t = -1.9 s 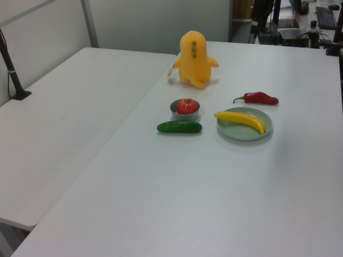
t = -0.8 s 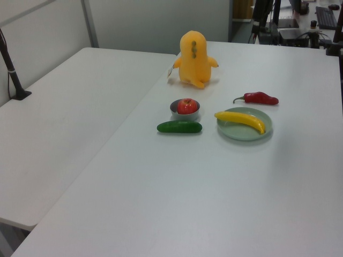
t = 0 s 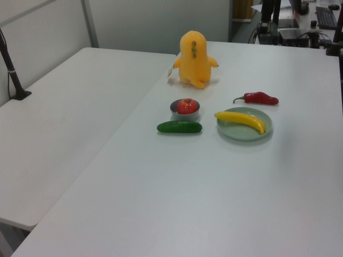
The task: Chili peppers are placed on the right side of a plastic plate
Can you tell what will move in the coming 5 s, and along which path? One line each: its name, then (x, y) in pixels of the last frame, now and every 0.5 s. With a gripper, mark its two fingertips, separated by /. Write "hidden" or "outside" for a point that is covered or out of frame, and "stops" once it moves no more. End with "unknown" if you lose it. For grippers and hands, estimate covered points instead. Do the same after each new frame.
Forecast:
gripper: (264, 25)/(262, 34) (266, 27)/(265, 35) (265, 36)/(264, 45) (261, 47)/(259, 56) (258, 64)/(257, 73) (257, 77)/(256, 87) (260, 82)/(258, 93) (262, 86)/(259, 97) (262, 92)/(261, 100) stops

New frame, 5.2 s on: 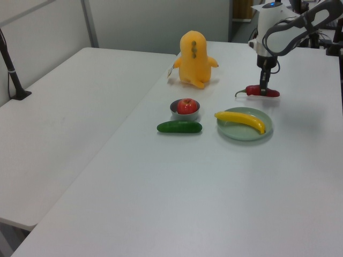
red chili pepper: (260, 91) (261, 77) (262, 64) (260, 68) (257, 86) (255, 99) (252, 104) stops
gripper: (264, 91)/(262, 95) (265, 77)/(263, 81) (264, 65)/(263, 68) (262, 69)/(260, 73) (260, 88)/(259, 91) (259, 101)/(258, 104) (256, 104)/(255, 108) (257, 103)/(254, 108) (256, 94)/(252, 103) (262, 59)/(255, 67) (269, 25)/(257, 30)

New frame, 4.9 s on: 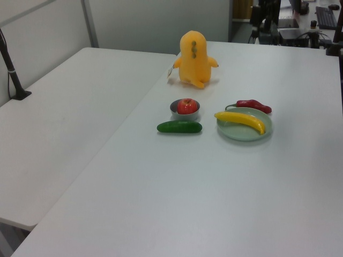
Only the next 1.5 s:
gripper: (266, 32)/(255, 37) (267, 25)/(254, 30) (262, 34)/(253, 41) (257, 34)/(250, 42)

